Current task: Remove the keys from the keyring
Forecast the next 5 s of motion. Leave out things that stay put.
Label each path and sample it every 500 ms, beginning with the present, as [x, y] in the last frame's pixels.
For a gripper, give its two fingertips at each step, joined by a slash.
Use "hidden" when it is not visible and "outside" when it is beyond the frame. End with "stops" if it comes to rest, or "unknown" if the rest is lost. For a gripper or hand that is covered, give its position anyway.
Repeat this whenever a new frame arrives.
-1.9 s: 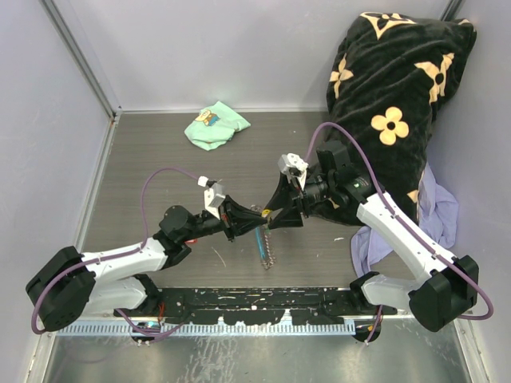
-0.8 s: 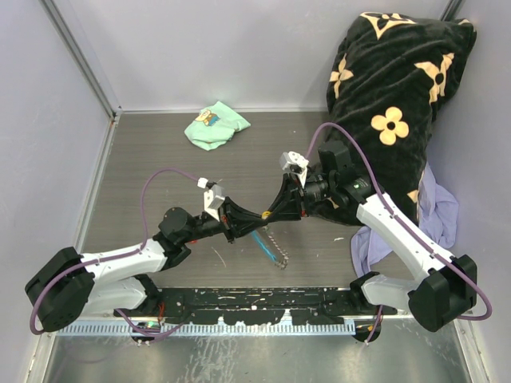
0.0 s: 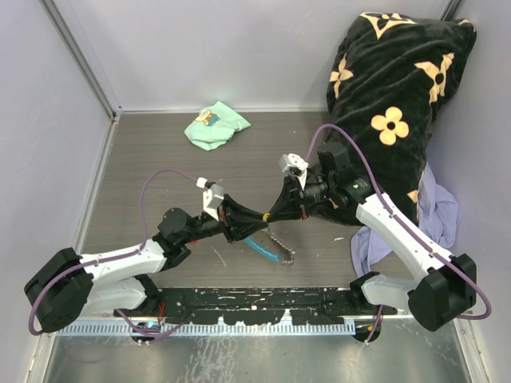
robot's left gripper: [266, 216]/[267, 221] [246, 217]/[249, 227] [258, 241]/[261, 250] [262, 238]/[266, 248] [263, 233]/[267, 241] [266, 232]/[269, 239] [266, 232]/[269, 239] [266, 231]/[269, 238] [268, 230]/[270, 237] stops

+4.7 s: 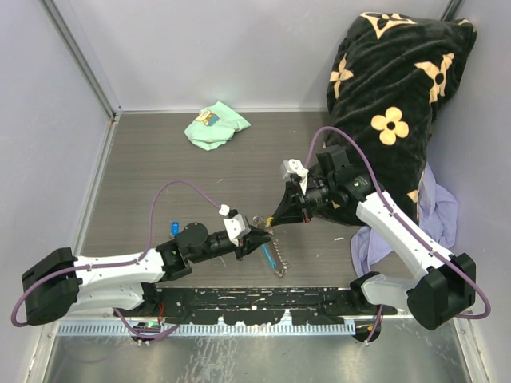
robot's left gripper: [269, 233]/[271, 238] [270, 235]/[270, 236] [268, 234]/[269, 235] [265, 233]/[265, 234] [262, 231]/[263, 232] [262, 230]/[262, 231] [261, 230]/[261, 231] [260, 230]/[261, 230] [262, 233]/[263, 234] [259, 227]/[264, 238] [247, 221]/[259, 243]

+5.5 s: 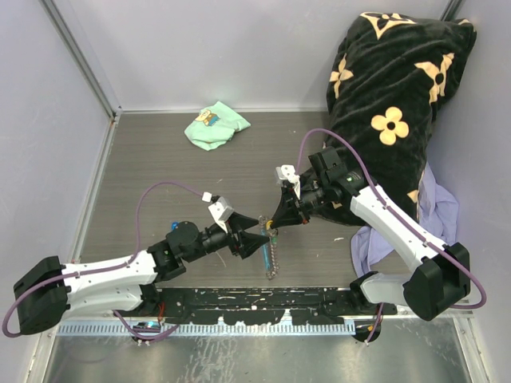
key with yellow tag: [269, 224] [269, 224] [269, 224] [269, 224] [268, 223] [261, 217] [262, 216] [264, 217] stops
robot's left gripper: [258, 222]/[269, 236] [265, 223]/[271, 232] [269, 228]/[272, 232] [273, 228]/[274, 230] [271, 227]/[272, 228] [265, 220]/[266, 221] [266, 218]/[267, 219] [269, 221]/[269, 222] stops
robot's right gripper: [270, 225]/[270, 225] [270, 225]/[270, 225] [270, 225]/[270, 225] [270, 226]/[270, 225] [273, 230]/[269, 218] [276, 225]/[276, 224] [272, 232]/[272, 232] [269, 230]/[268, 226] [271, 235]/[269, 231] [272, 239]/[270, 233] [271, 234]/[268, 226]

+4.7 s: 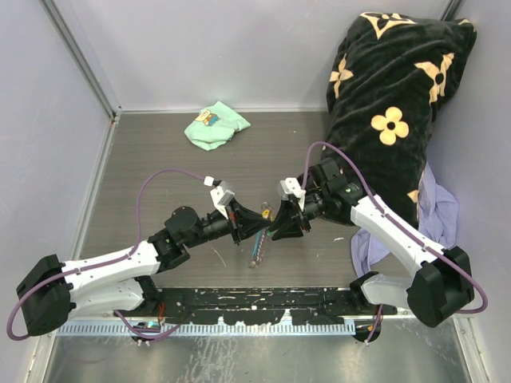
large metal keyring with blue handle: [260, 235] [270, 242] [268, 241] [269, 245] [269, 245] [267, 242] [266, 238] [269, 244] [272, 246] stops
robot's right gripper: [272, 238]/[269, 230] [270, 233]/[268, 225] [271, 236]/[268, 229] [277, 229]/[274, 219] [275, 235]/[275, 234] [272, 232]/[271, 229] [274, 237]/[272, 232] [272, 232]/[270, 226] [272, 233]/[270, 228] stops

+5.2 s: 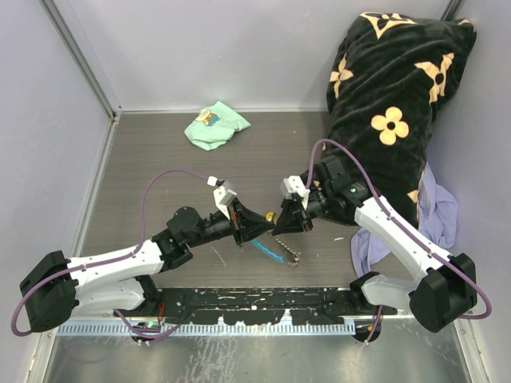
large metal keyring with blue handle: [273, 245] [273, 243] [273, 242] [274, 241] [276, 241] [278, 240] [279, 241] [278, 241] [278, 242] [275, 240] [266, 237]
key with yellow tag: [270, 217] [264, 217] [266, 226] [268, 234] [272, 235] [273, 235] [273, 236] hidden [271, 239] [269, 235] [265, 232]
robot's left gripper: [274, 221]/[274, 222] [268, 221]/[268, 222] [261, 224]/[262, 225] [251, 226]/[254, 230] [262, 233]/[265, 242] [271, 226]/[275, 234] [275, 225]/[277, 228] [277, 226]/[278, 229] [279, 228]/[279, 229] [272, 227]/[273, 228] [266, 222]/[267, 223]
robot's right gripper: [271, 233]/[271, 232] [272, 229]/[272, 229] [273, 228]/[273, 228] [274, 228]/[274, 228] [279, 228]/[279, 228] [279, 227]/[279, 227] [279, 228]/[279, 228] [279, 228]/[279, 228] [280, 229]/[280, 228] [285, 223]/[283, 212] [279, 220]/[279, 219]

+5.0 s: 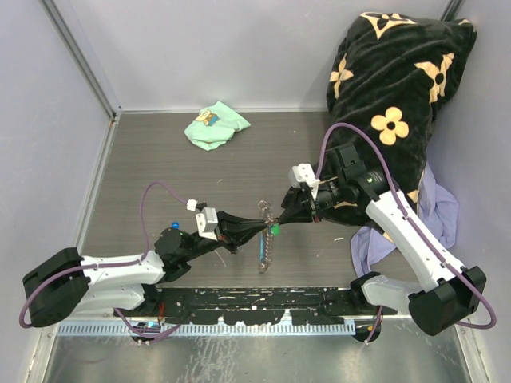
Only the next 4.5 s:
large metal keyring with blue handle: [265, 237] [268, 238] [271, 239] [274, 241] [274, 241] [289, 233] [314, 217] [293, 219] [291, 225] [288, 231]
key with yellow tag: [264, 232] [267, 232] [265, 235] [264, 239] [265, 240] hidden hidden [288, 215] [285, 219] [282, 224]
robot's left gripper: [266, 222]/[266, 223] [266, 222]/[267, 223] [269, 223]/[269, 224] [270, 224]/[271, 225] [271, 224]/[272, 225] [247, 222]/[252, 234] [241, 234]/[246, 247] [253, 229]/[259, 243] [277, 221]/[280, 230] [278, 218]/[281, 226]
robot's right gripper: [279, 221]/[279, 220] [278, 229]/[278, 228] [275, 226]/[274, 223] [274, 229]/[272, 224] [273, 227]/[273, 227] [283, 220]/[283, 220] [313, 202]/[313, 202] [299, 205]/[299, 205] [292, 213]/[292, 213] [289, 216]/[289, 216]

